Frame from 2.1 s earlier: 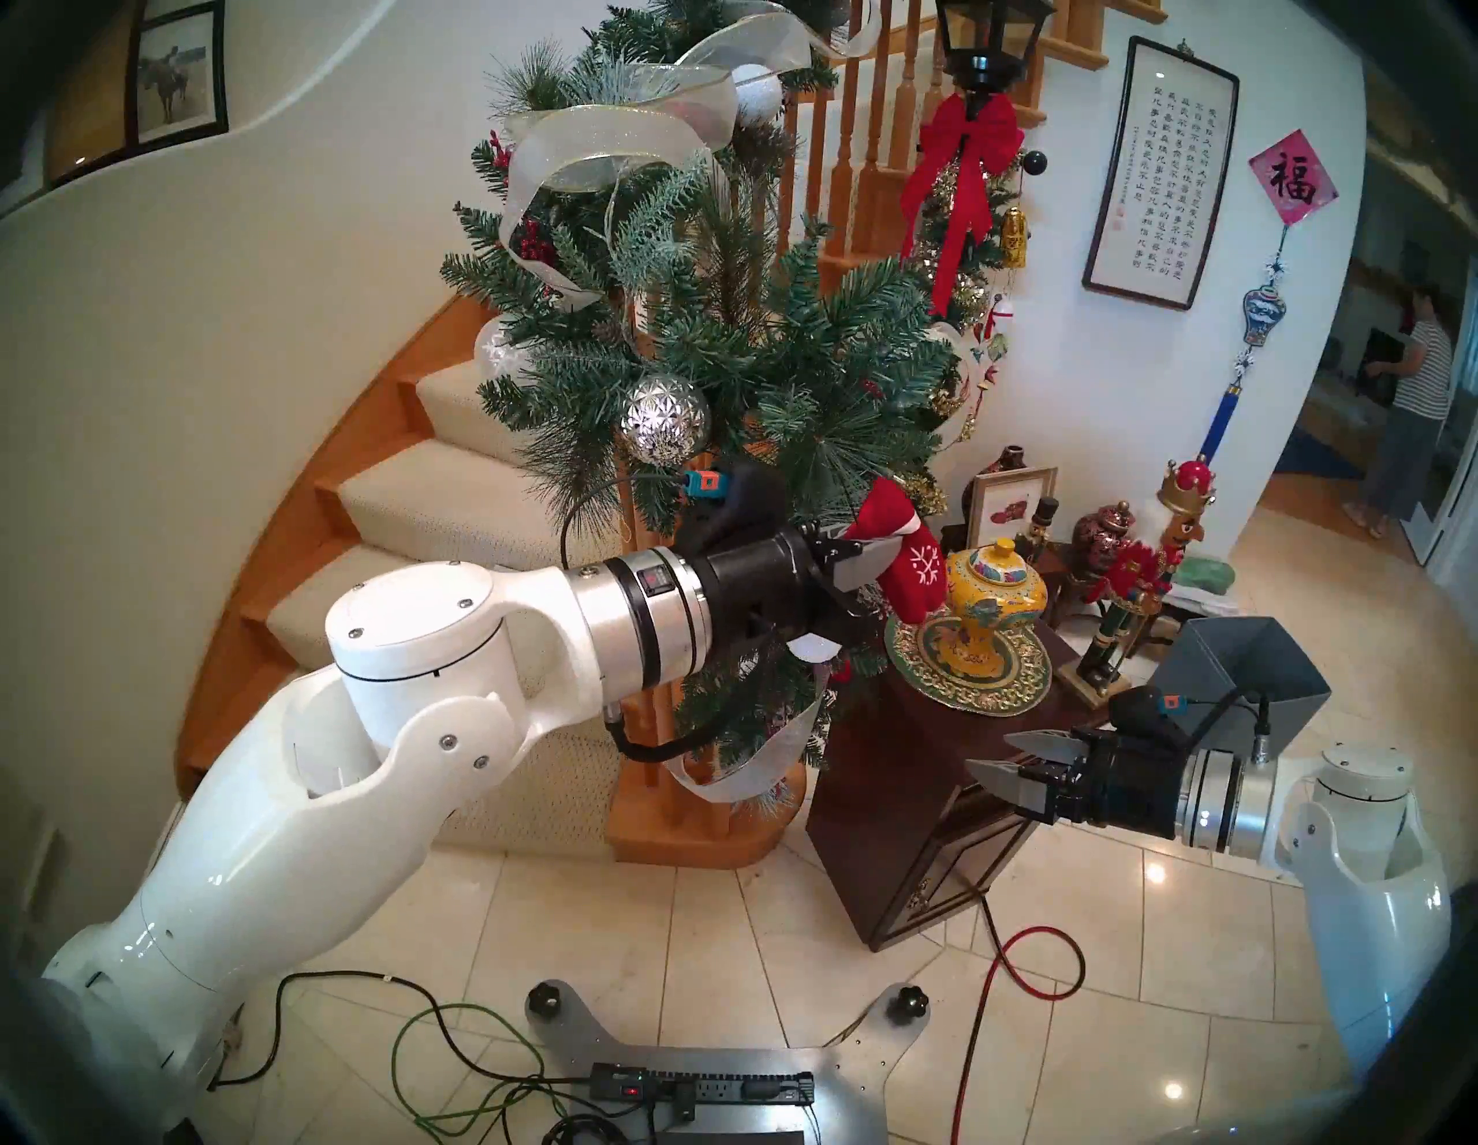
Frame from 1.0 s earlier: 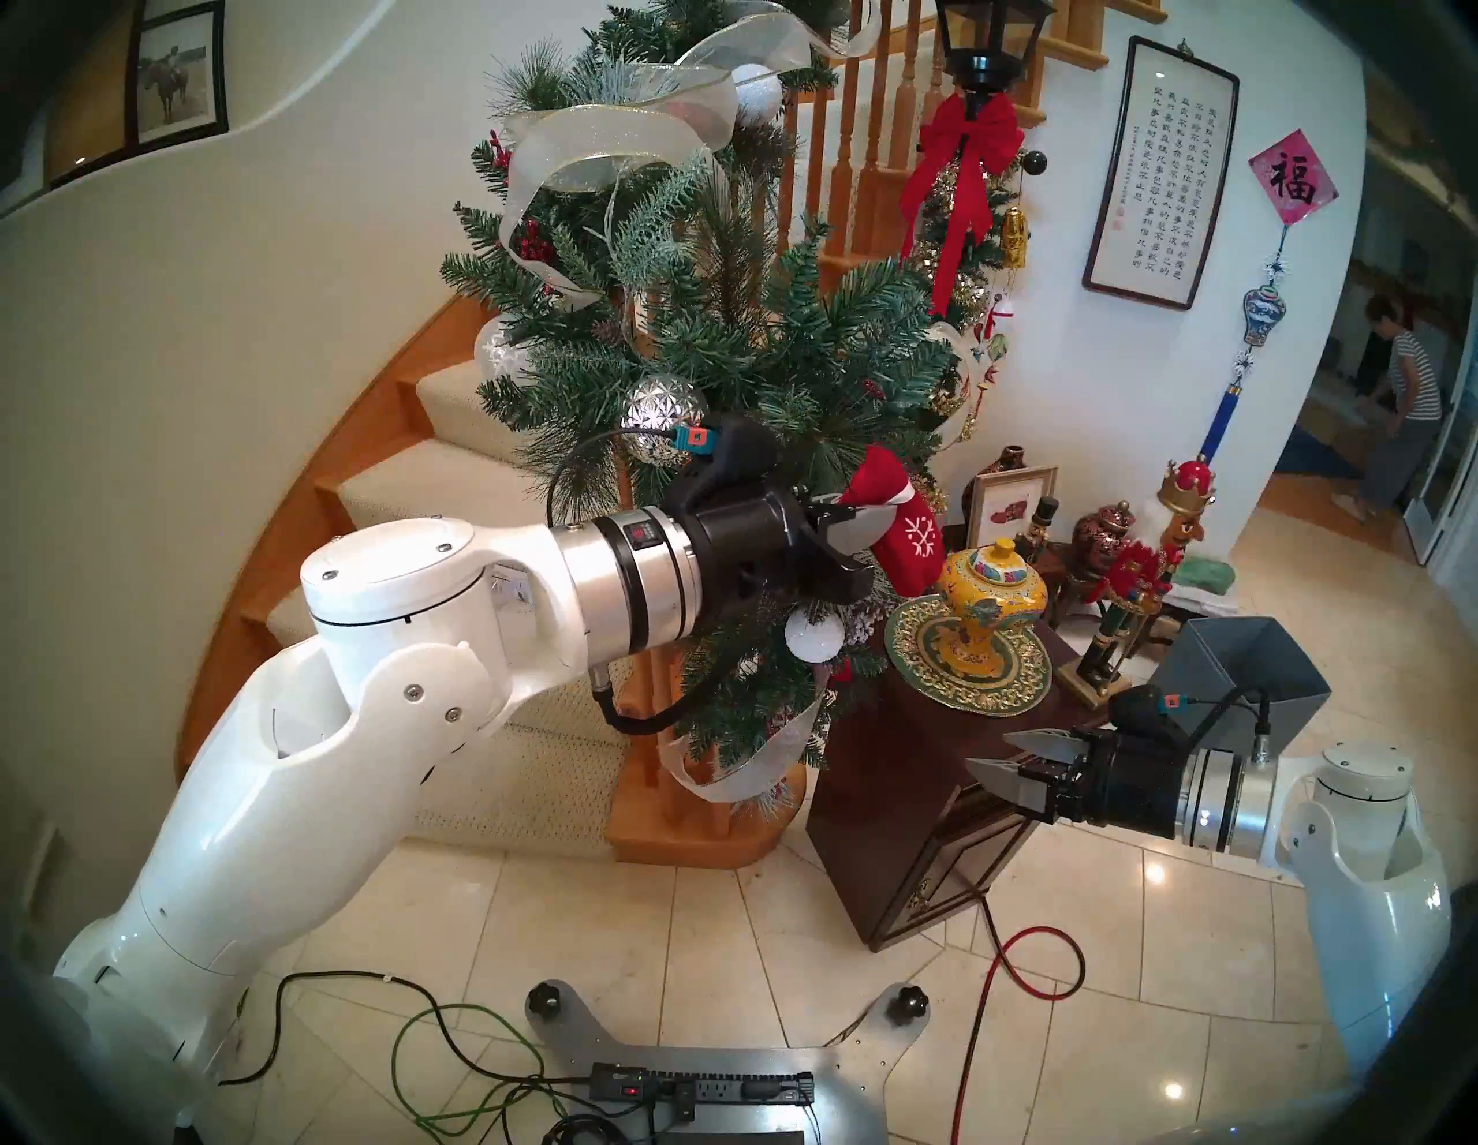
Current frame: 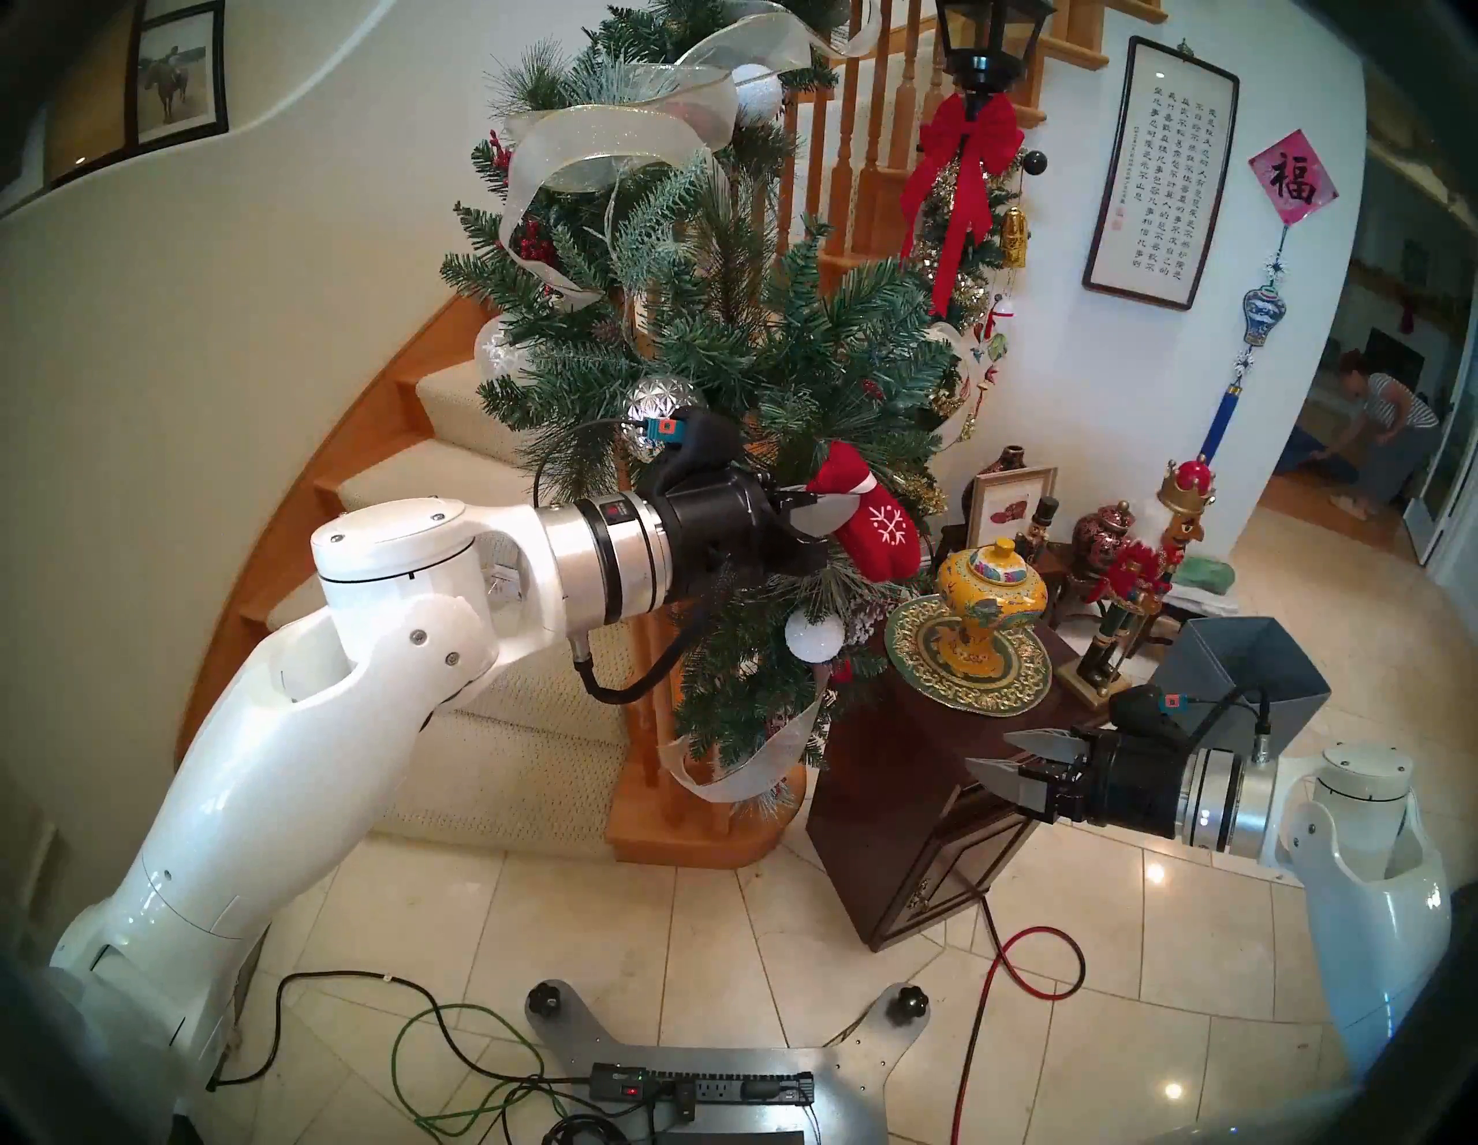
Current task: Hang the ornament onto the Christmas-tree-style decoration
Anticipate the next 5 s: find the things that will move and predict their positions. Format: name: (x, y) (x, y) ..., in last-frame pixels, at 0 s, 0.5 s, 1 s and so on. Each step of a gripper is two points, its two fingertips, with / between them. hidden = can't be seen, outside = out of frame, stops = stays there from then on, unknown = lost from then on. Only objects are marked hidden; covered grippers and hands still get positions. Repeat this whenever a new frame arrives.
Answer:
red snowflake mitten ornament: (866, 510) (878, 508) (866, 523) (861, 523) (857, 518) (853, 513) (851, 530) (849, 552) (841, 579) (828, 611) (819, 625)
robot's left gripper: (812, 503)/(816, 504) (825, 500)/(828, 501) (813, 516)/(816, 517) (807, 518)/(810, 519) (801, 503)/(804, 503) (793, 498)/(796, 499) (787, 512)/(789, 513) (785, 523)/(787, 524) (769, 573)/(771, 575) (770, 603)/(773, 605) (756, 603)/(758, 606)

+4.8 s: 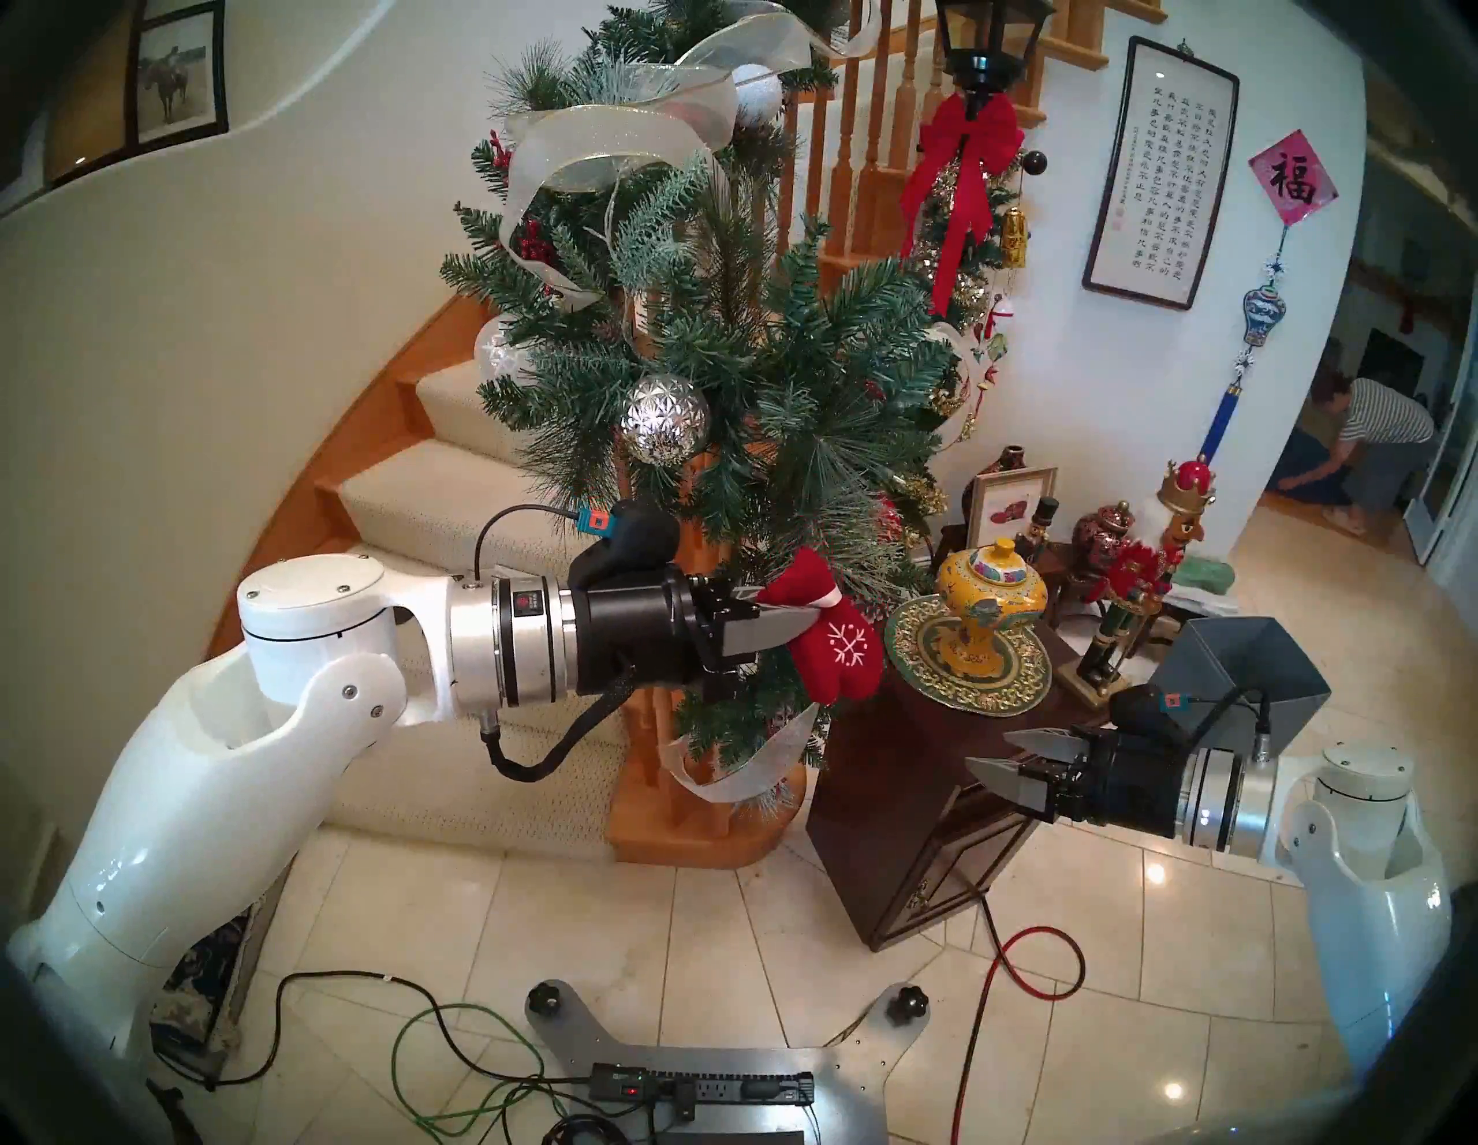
robot's right gripper: (1043, 748)/(1012, 773) (1043, 748)/(1012, 773) (1043, 748)/(1012, 773) (1043, 748)/(1012, 773) (1043, 748)/(1012, 773) (1043, 748)/(1012, 773) (1014, 757)/(985, 782) (967, 752)/(943, 782) (944, 729)/(923, 759) (956, 703)/(942, 736) (970, 684)/(962, 718)

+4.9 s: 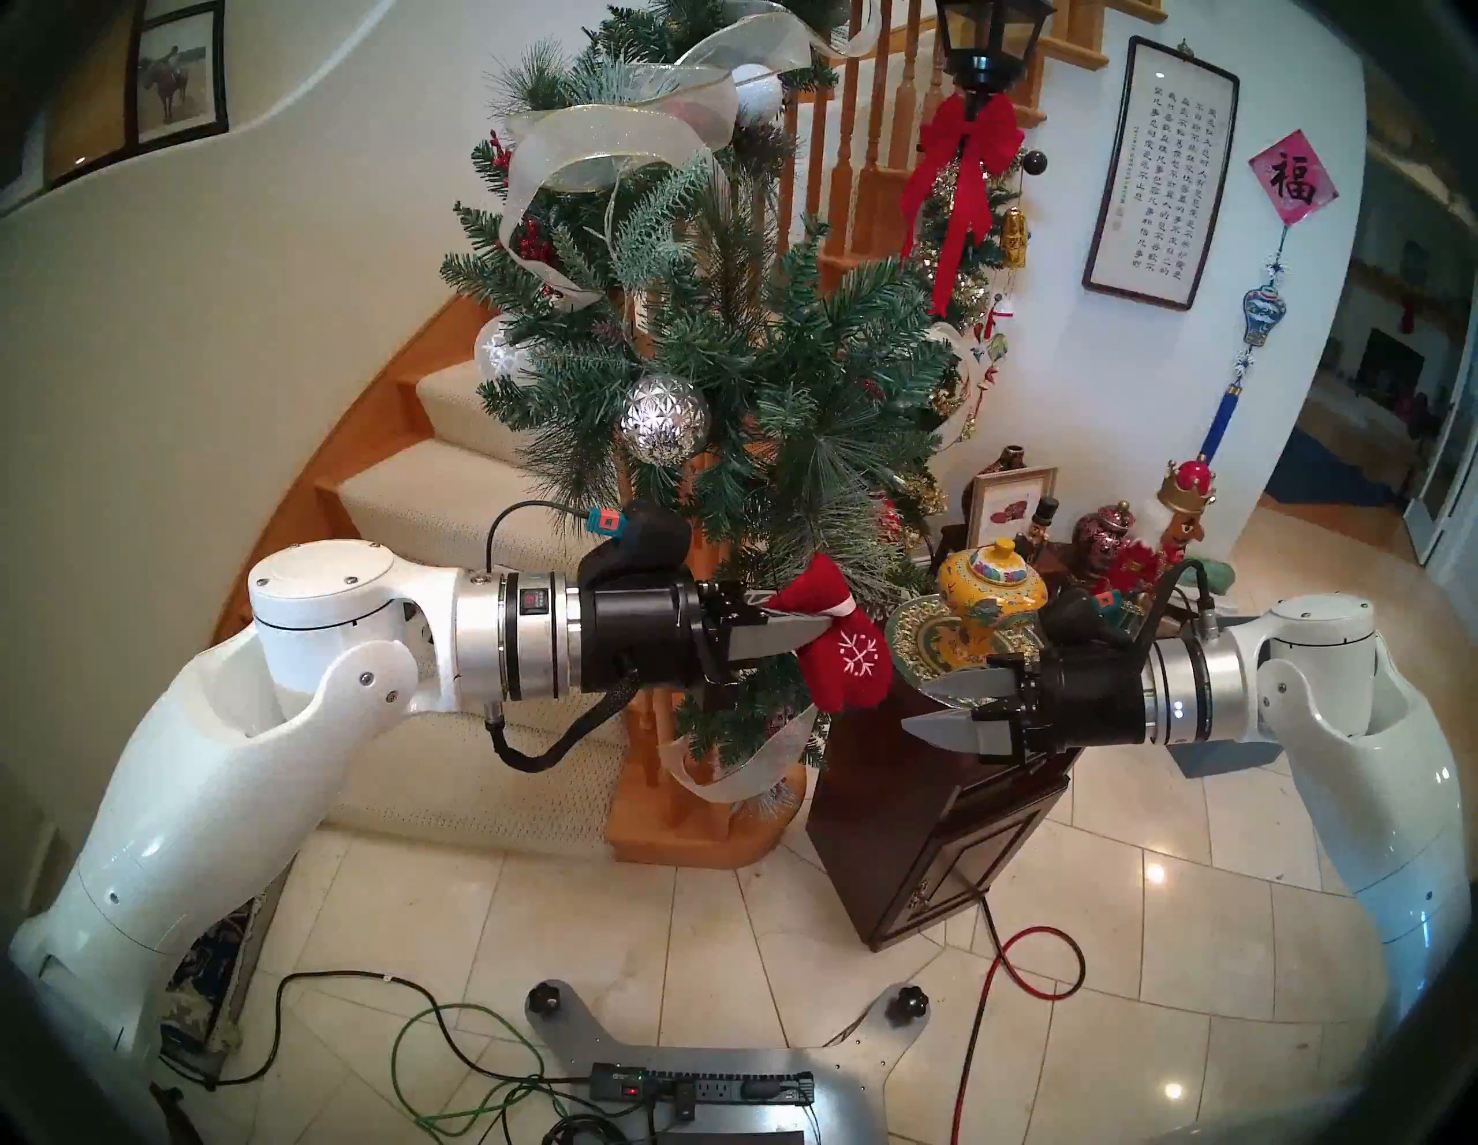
red snowflake mitten ornament: (834, 632) (835, 632) (836, 632) (836, 632) (834, 632) (834, 632) (836, 632) (838, 637) (852, 639) (875, 629) (902, 617)
robot's left gripper: (774, 615)/(776, 618) (774, 615)/(776, 617) (774, 615)/(776, 617) (774, 615)/(776, 617) (774, 614)/(776, 617) (774, 614)/(776, 617) (774, 614)/(776, 616) (774, 614)/(776, 616) (762, 591)/(805, 650) (769, 595)/(816, 655) (731, 562)/(790, 617)
robot's right gripper: (969, 688)/(959, 722) (971, 668)/(968, 701) (958, 676)/(959, 707) (943, 672)/(948, 707) (929, 657)/(936, 693) (893, 664)/(897, 699) (889, 658)/(891, 685) (899, 666)/(901, 681) (916, 677)/(916, 678) (939, 669)/(939, 670) (969, 659)/(969, 660)

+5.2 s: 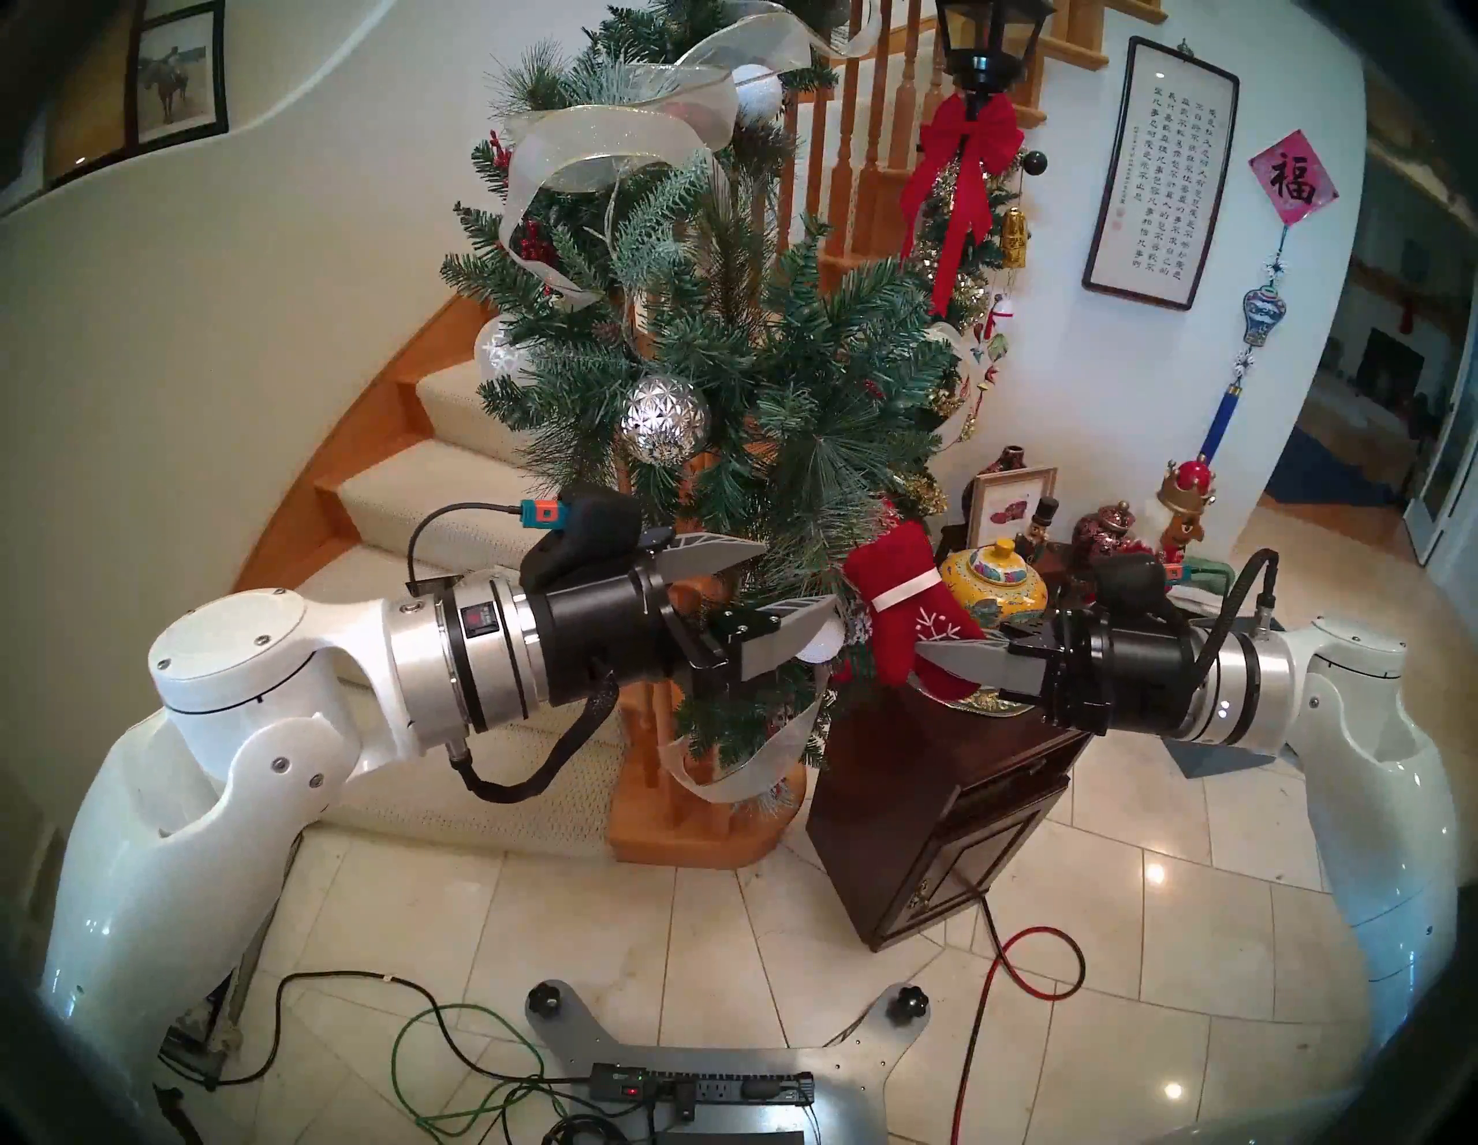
red snowflake mitten ornament: (912, 612) (942, 599) (959, 583) (950, 570) (943, 542) (953, 484) (952, 430) (905, 417) (891, 367) (886, 320) (867, 308)
robot's left gripper: (712, 557)/(775, 610) (649, 576)/(716, 619) (652, 600)/(720, 647) stops
robot's right gripper: (978, 656)/(979, 657) (1008, 645)/(1008, 646) (1028, 634)/(1029, 636) (1020, 620)/(1021, 621) (1011, 599)/(1012, 600) (1014, 546)/(1015, 547) (1033, 473)/(1034, 473) (978, 467)/(979, 468) (965, 418)/(965, 419) (967, 359)/(967, 360) (936, 354)/(936, 354)

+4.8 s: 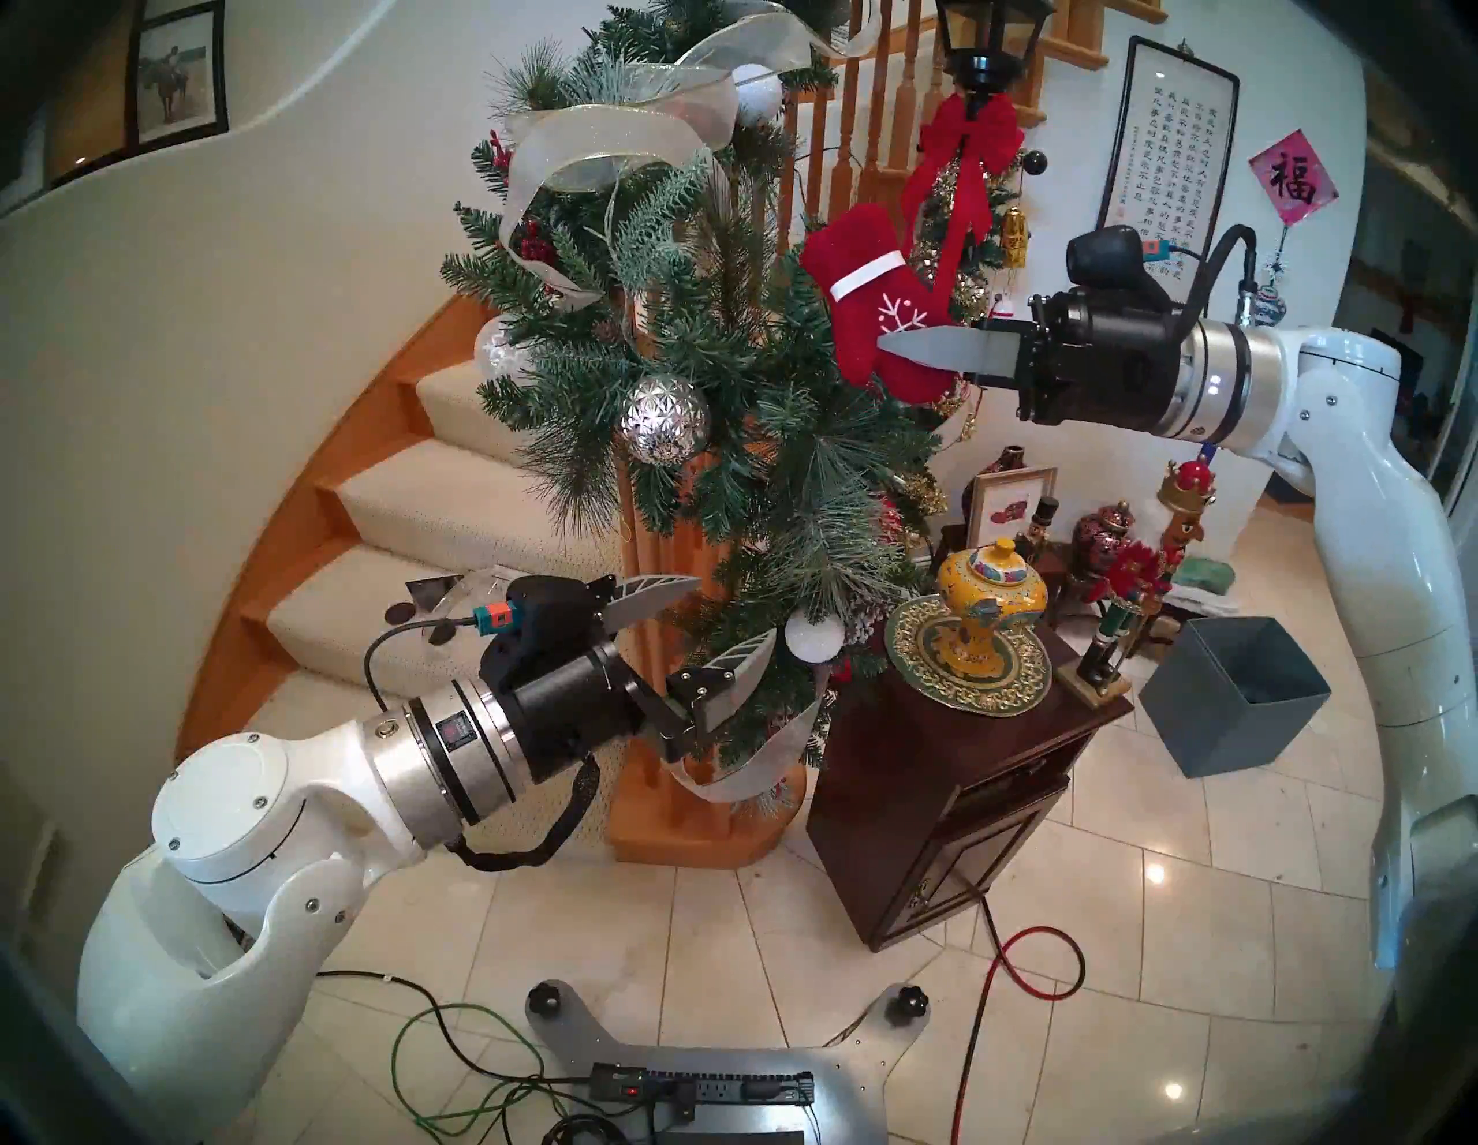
red snowflake mitten ornament: (878, 305) (852, 314) (865, 345) (877, 375) (889, 406) (843, 429) (831, 432) stops
robot's right gripper: (950, 350)/(950, 350) (925, 353)/(926, 353) (932, 350)/(932, 350) (954, 368)/(954, 368) (957, 441)/(957, 441) (955, 471)/(955, 471) (964, 469)/(983, 472) (1023, 466)/(1043, 472) (1079, 479)/(1088, 482) (1133, 491)/(1142, 495) (1170, 530)/(1168, 540)

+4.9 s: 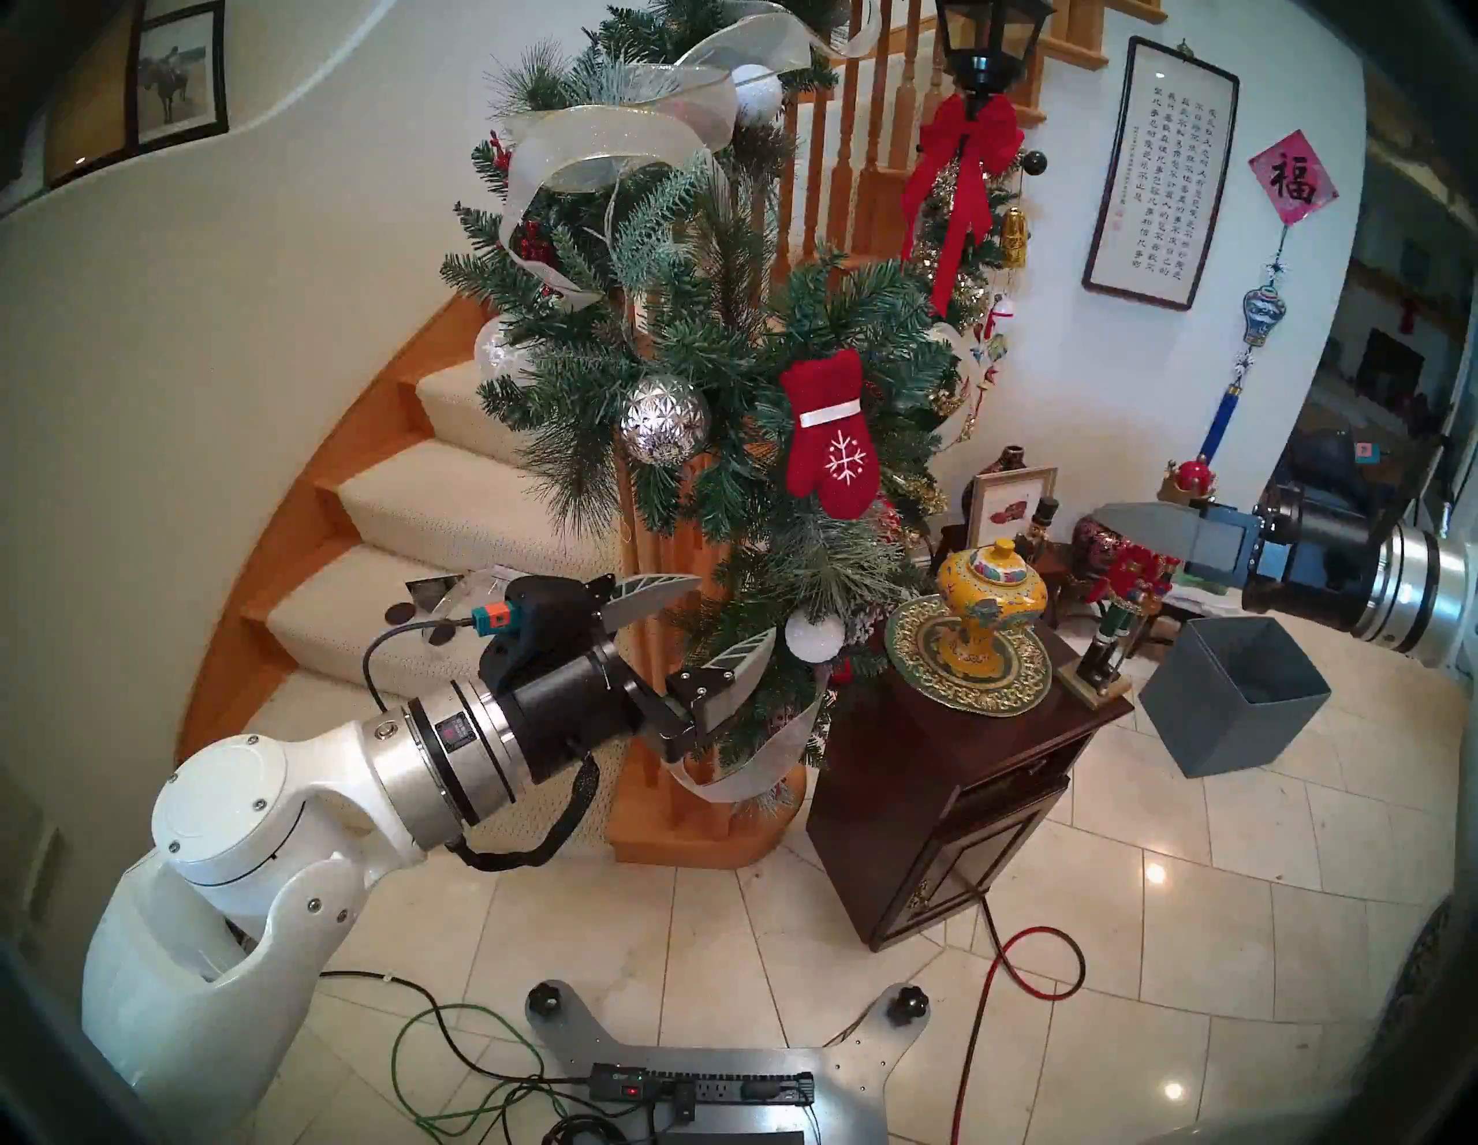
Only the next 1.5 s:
robot's right gripper: (1165, 520)/(1167, 528) (1181, 555)/(1177, 578) (1180, 579)/(1177, 612) (1164, 594)/(1149, 638)

